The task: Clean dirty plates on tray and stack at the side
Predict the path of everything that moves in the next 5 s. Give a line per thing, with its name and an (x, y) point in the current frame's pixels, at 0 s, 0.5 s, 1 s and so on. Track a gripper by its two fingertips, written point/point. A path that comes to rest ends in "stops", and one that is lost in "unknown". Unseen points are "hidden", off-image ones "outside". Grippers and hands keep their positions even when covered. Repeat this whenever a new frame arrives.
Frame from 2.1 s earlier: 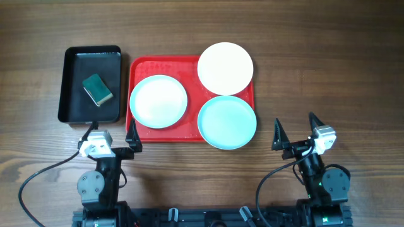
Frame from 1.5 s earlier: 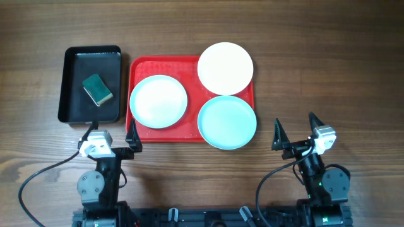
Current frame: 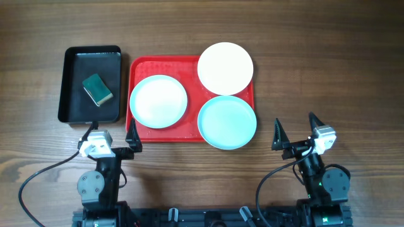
robot's left gripper: (98, 121)/(131, 118) (98, 121)/(131, 118) (98, 121)/(131, 118) (98, 121)/(131, 118) (94, 119)/(128, 116) (81, 100)/(118, 94) (93, 94)/(127, 87) (107, 91)/(138, 85) (84, 104)/(114, 85) (82, 104)/(105, 86) (78, 95)/(104, 78)
robot's right gripper: (277, 118)/(310, 112) (277, 118)/(310, 112) (277, 118)/(310, 112) (280, 116)/(314, 113) (281, 114)/(314, 111) (272, 96)/(304, 89) (255, 79)/(282, 81) (239, 65)/(263, 69) (196, 65)/(221, 63) (180, 88)/(195, 85) (181, 93)/(190, 91)

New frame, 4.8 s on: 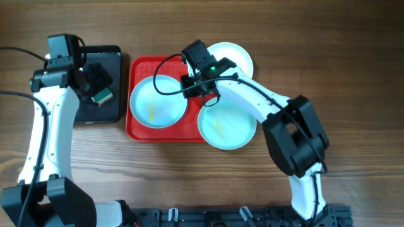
green and yellow sponge: (98, 90) (98, 90) (98, 90) (98, 91) (99, 92) (99, 93) (101, 94) (100, 95) (101, 95) (102, 84) (134, 95)
robot's left gripper: (79, 97)/(104, 80) (80, 97)/(106, 80) (83, 94)/(107, 78) (90, 90)/(111, 76) (94, 94)/(112, 82) (93, 96)/(111, 85) (91, 98)/(107, 87) (94, 94)/(101, 89) (101, 93)/(101, 93) (100, 77)/(100, 77) (140, 89)/(140, 89)
robot's right gripper: (182, 90)/(192, 89) (182, 96)/(187, 95) (185, 95)/(185, 95) (185, 95)/(185, 95) (185, 95)/(185, 95) (185, 95)/(185, 95) (185, 95)/(185, 95) (185, 95)/(185, 95) (185, 95)/(185, 95) (185, 94)/(185, 94) (189, 91)/(189, 91)

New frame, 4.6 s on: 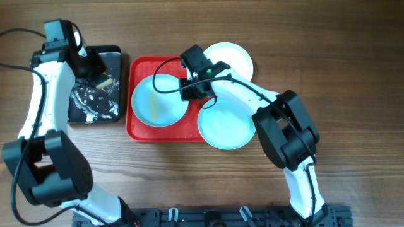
green and yellow sponge: (102, 81) (141, 98) (146, 103) (166, 103) (168, 99) (170, 94) (171, 93) (170, 101) (169, 110) (163, 118) (153, 126)
light blue plate: (160, 100) (164, 97) (163, 99) (164, 100) (164, 99) (164, 99) (164, 100) (164, 102) (165, 105) (163, 107) (160, 108)
robot's left gripper: (102, 73)/(103, 73) (144, 91)/(144, 91) (151, 99)/(151, 99) (172, 101)/(172, 101) (141, 104)/(141, 104) (170, 110)/(170, 110) (171, 81)/(171, 81) (149, 106)/(149, 106) (173, 109)/(174, 109) (157, 120)/(157, 120) (156, 121)/(156, 121)

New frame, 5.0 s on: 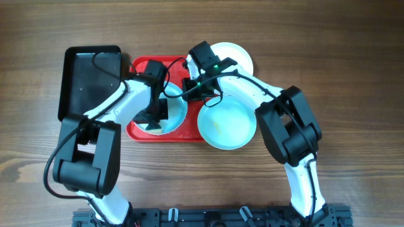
green and yellow sponge: (153, 126) (164, 107) (154, 113) (154, 108) (160, 98) (160, 117) (176, 104) (154, 98) (131, 92) (121, 95) (120, 97)
light blue plate: (160, 108) (165, 97) (164, 99) (162, 100) (161, 100) (163, 107) (161, 101) (162, 101) (162, 101) (171, 91) (161, 84)
robot's left gripper: (156, 121)/(156, 121) (165, 97)/(165, 97) (147, 109)/(147, 109) (183, 97)/(183, 97) (154, 94)/(155, 94) (167, 114)/(167, 114) (177, 98)/(177, 98) (147, 103)/(147, 103) (125, 83)/(125, 82) (116, 84)/(116, 84) (115, 88)/(115, 88)
robot's right gripper: (184, 97)/(184, 97) (191, 90)/(191, 90) (187, 93)/(187, 93) (188, 93)/(189, 93) (186, 94)/(187, 94) (186, 95)/(186, 95) (186, 94)/(186, 94) (186, 95)/(187, 95) (189, 98)/(189, 98) (196, 82)/(196, 82) (190, 74)/(190, 74)

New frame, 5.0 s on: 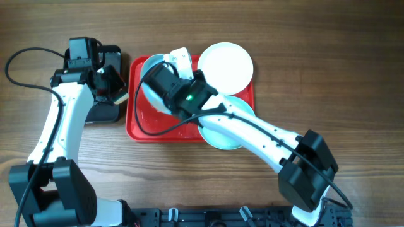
light blue plate: (161, 84) (171, 68) (176, 62) (171, 82) (212, 76) (271, 74) (283, 91) stops
robot's left gripper: (115, 88)/(115, 88) (115, 88)/(116, 88) (115, 88)/(116, 88) (116, 89)/(116, 89) (116, 91)/(116, 91) (116, 91)/(116, 91) (116, 91)/(116, 91) (119, 88)/(119, 88) (123, 85)/(124, 85) stops
robot's right gripper: (190, 74)/(190, 74) (189, 58)/(189, 58) (189, 52)/(189, 52) (186, 71)/(186, 71) (247, 57)/(247, 57) (314, 79)/(314, 79) (309, 99)/(318, 104) (279, 86)/(289, 89) (249, 113)/(259, 114) (252, 121)/(258, 122) (254, 121)/(254, 121)

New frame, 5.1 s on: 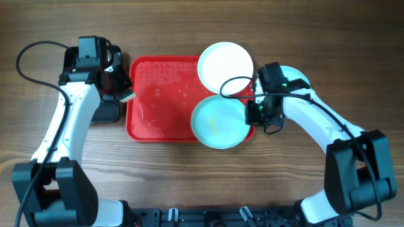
green and yellow sponge: (127, 95) (127, 95) (127, 95) (141, 100) (155, 104) (164, 113) (174, 120) (173, 108) (168, 108) (176, 113) (189, 106)
mint green plate: (220, 122) (179, 109) (177, 109) (176, 108) (175, 107) (177, 107) (177, 108) (177, 103) (176, 104) stops
robot's left gripper: (123, 85)/(124, 85) (123, 85)/(123, 85) (124, 85)/(124, 85) (135, 89)/(136, 89) (157, 97)/(157, 97) (173, 110)/(174, 110) (184, 117)/(184, 117) (175, 100)/(175, 100) (160, 100)/(160, 100) (187, 115)/(187, 115) (178, 92)/(178, 92)
robot's right gripper: (250, 122)/(250, 122) (205, 101)/(205, 101) (201, 104)/(208, 105) (202, 108)/(202, 108) stops

